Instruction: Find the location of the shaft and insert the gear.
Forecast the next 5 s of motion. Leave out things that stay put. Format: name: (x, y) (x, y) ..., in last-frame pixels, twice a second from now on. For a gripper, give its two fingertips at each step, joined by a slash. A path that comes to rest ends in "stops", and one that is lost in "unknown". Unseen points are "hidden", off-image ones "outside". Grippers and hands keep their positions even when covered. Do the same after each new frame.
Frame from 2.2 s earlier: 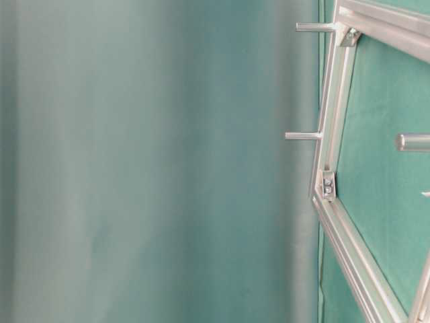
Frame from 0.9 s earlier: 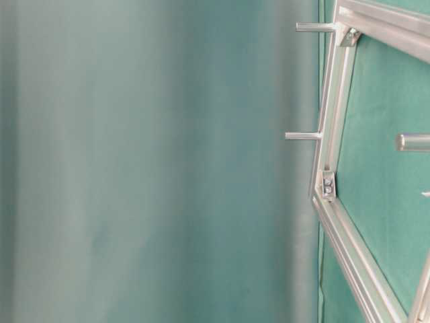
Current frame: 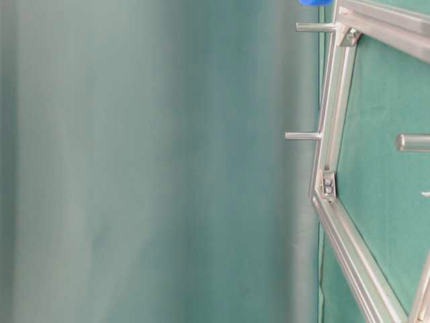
large blue gear: (316, 1) (317, 5) (343, 24) (341, 93) (363, 106) (385, 120) (403, 138) (401, 168) (384, 181) (378, 159) (384, 136)
black robot gripper: outside outside (343, 0)/(313, 11) (335, 78)/(306, 98) (364, 93)/(329, 111) (394, 108)/(353, 123) (419, 126)/(372, 140) (420, 158)/(371, 167) (390, 178)/(349, 179) (381, 155)/(343, 157) (388, 126)/(349, 133)

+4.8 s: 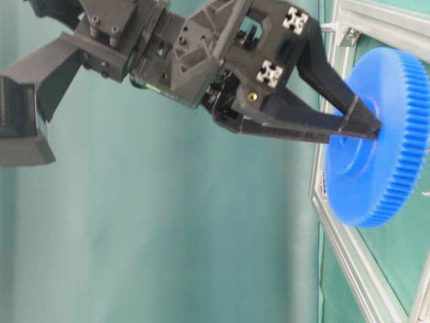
large blue gear: (378, 137) (391, 135) (394, 146) (395, 157) (390, 145) (386, 153) (381, 143) (387, 146) (394, 152) (397, 146) (398, 141)
black robot gripper: (378, 128)/(341, 133) (400, 123)/(359, 133) (403, 138)/(362, 147) (403, 151)/(362, 159) (397, 134)/(357, 144) (390, 145)/(353, 152) (388, 132)/(352, 138) (393, 136)/(356, 142) (399, 145)/(361, 150) (404, 137)/(365, 143) (407, 130)/(365, 138)

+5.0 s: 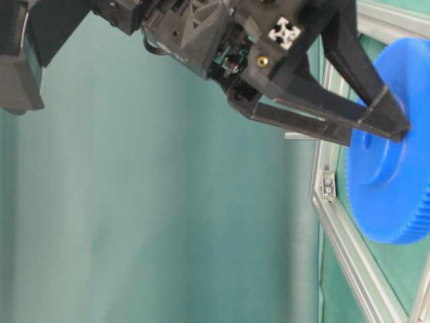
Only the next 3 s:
large blue gear: (398, 141) (394, 142) (404, 131) (414, 120) (422, 112) stops
aluminium frame with shafts: (383, 161) (383, 161) (382, 158) (382, 155) stops
black robot gripper: (407, 129)/(365, 138) (400, 134)/(362, 141) (411, 121)/(378, 130) (422, 107)/(394, 119) (429, 97)/(406, 110) (429, 97)/(406, 110) (429, 108)/(393, 117)

